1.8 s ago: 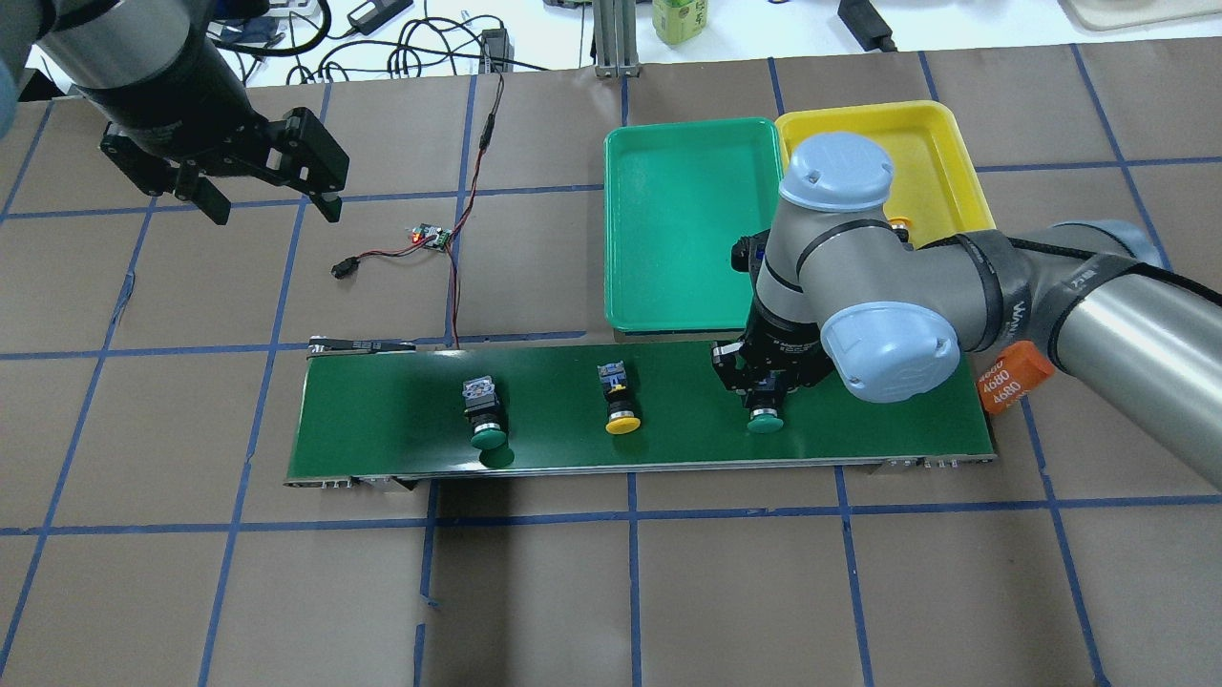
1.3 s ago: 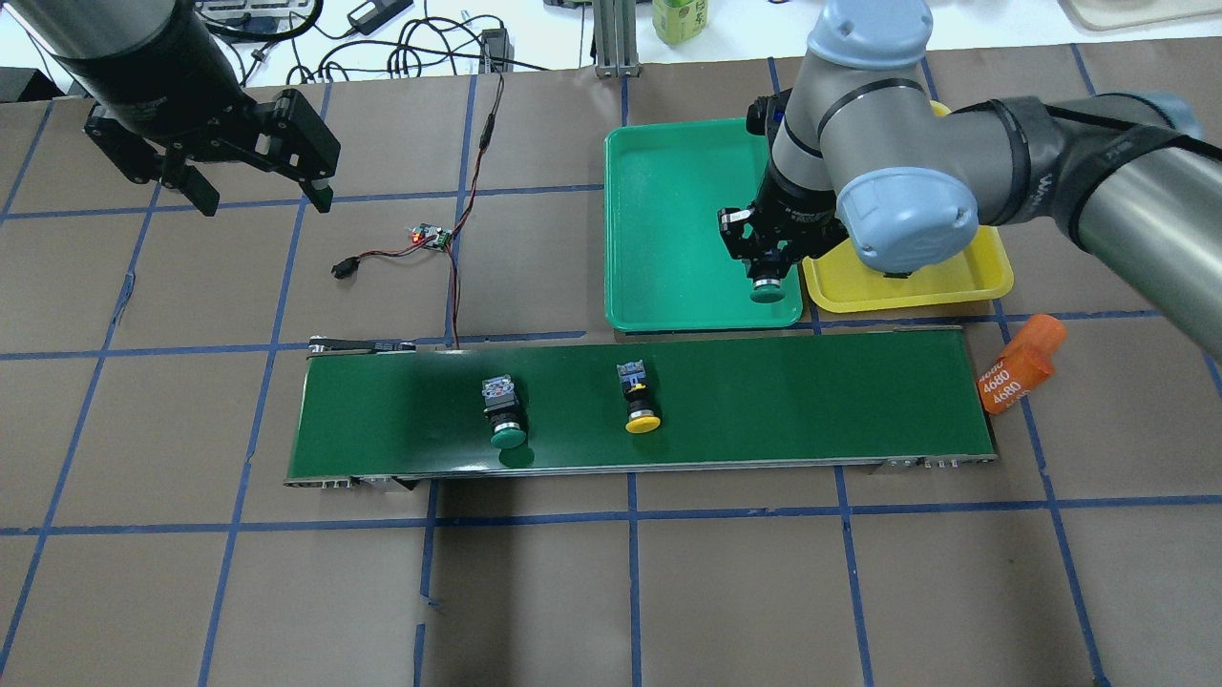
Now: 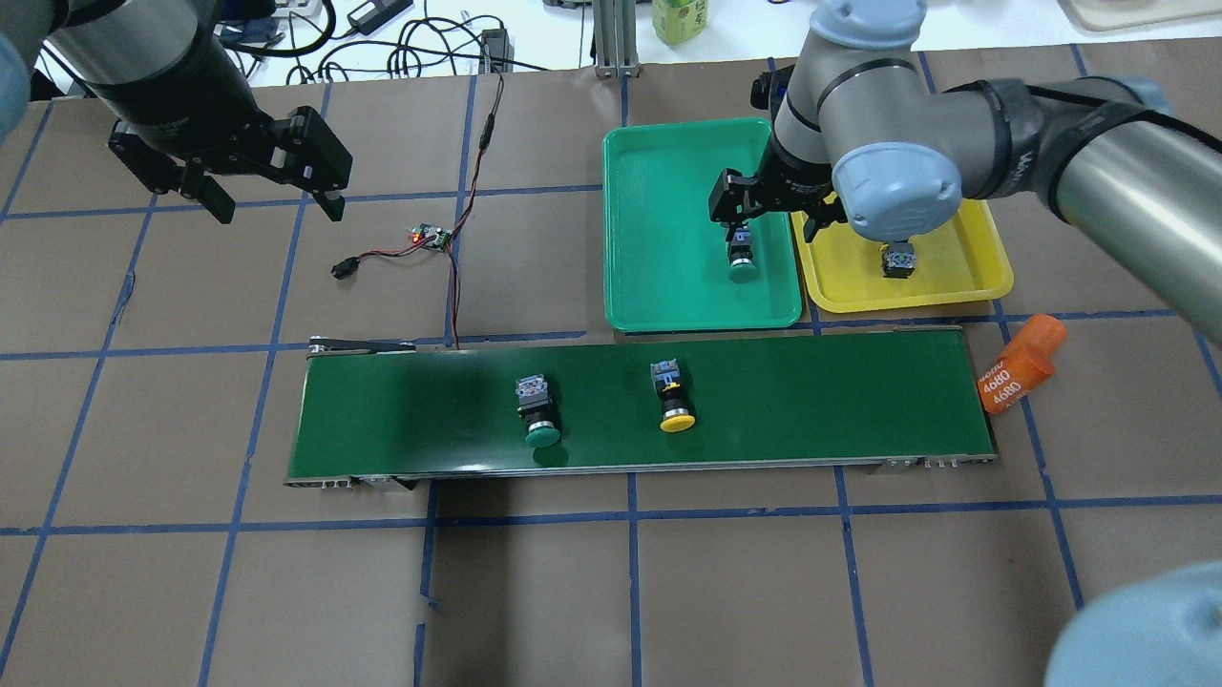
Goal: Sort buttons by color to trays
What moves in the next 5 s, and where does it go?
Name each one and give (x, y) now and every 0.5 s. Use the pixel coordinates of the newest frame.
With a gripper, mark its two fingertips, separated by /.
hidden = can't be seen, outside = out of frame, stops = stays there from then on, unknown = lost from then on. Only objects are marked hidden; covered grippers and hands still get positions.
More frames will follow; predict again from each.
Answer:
yellow-capped push button: (672, 395) (687, 394) (701, 393) (710, 393) (727, 394) (746, 395) (759, 395) (763, 382) (773, 347) (801, 295) (830, 243)
green-capped push button: (538, 410) (553, 410) (567, 409) (575, 408) (592, 408) (610, 408) (621, 408) (635, 408) (648, 408) (663, 407) (678, 407)
robot's right gripper: (735, 234)/(807, 236) (769, 269)/(859, 272) (778, 323)/(868, 328) (766, 341)/(852, 345) (726, 358)/(806, 357) (720, 388)/(795, 386) (713, 395)/(784, 394) (739, 393)/(767, 393) (792, 297)/(819, 297) (851, 211)/(877, 211) (835, 202)/(895, 204)

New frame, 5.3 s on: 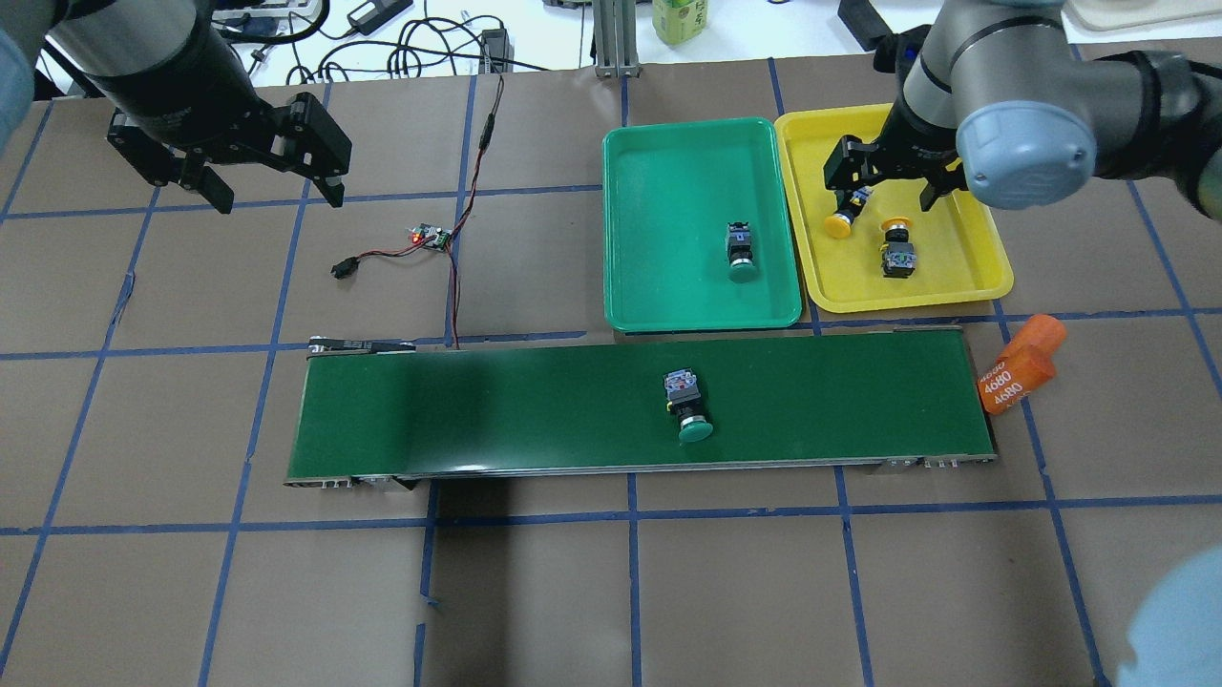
green-capped push button: (687, 406) (699, 406) (711, 406) (730, 404) (750, 403) (769, 405) (778, 367) (749, 255) (720, 218) (707, 229) (705, 240)
robot's right gripper: (847, 205)/(924, 206) (858, 295)/(945, 300) (783, 326)/(864, 337) (729, 331)/(805, 337) (717, 369)/(791, 374) (730, 389)/(789, 393) (754, 361)/(789, 363) (734, 232)/(768, 233) (694, 209)/(724, 209) (683, 208)/(745, 208) (730, 243)/(809, 245)

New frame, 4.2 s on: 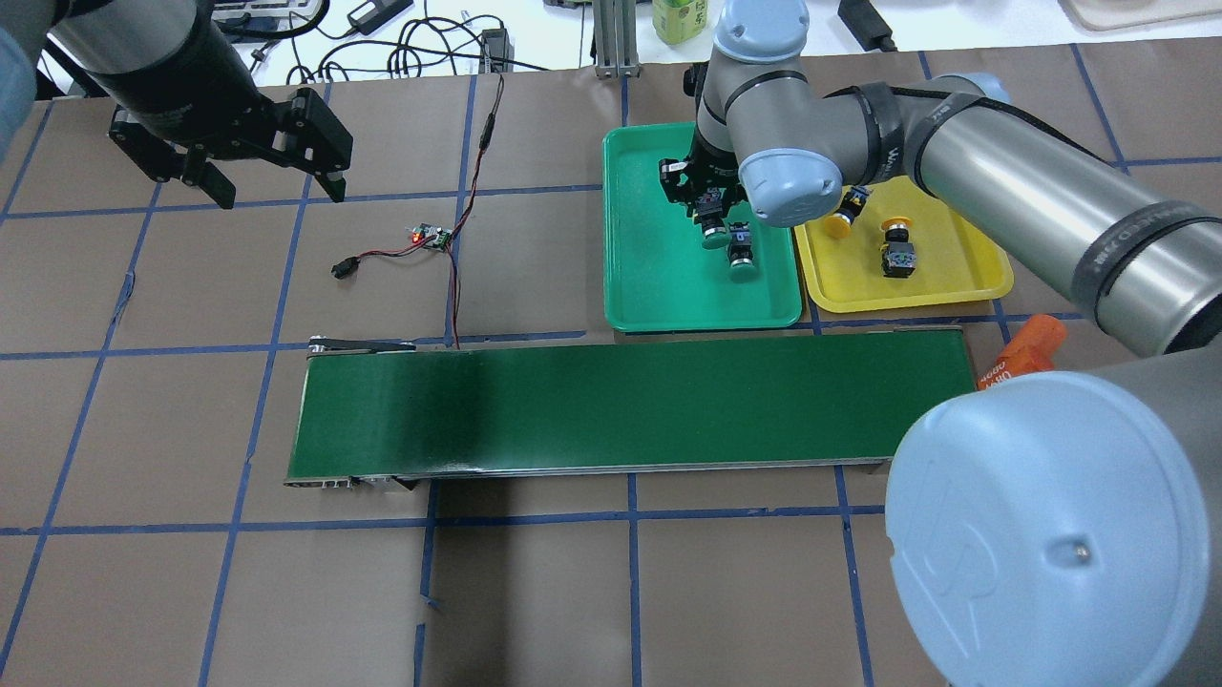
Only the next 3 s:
green-capped push button: (710, 216) (705, 238) stops
robot's right gripper: (689, 212)/(725, 212) (694, 213)/(764, 214) (767, 264)/(855, 269) (847, 312)/(955, 325) (865, 304)/(973, 319) (878, 301)/(988, 315) (889, 301)/(1000, 314)

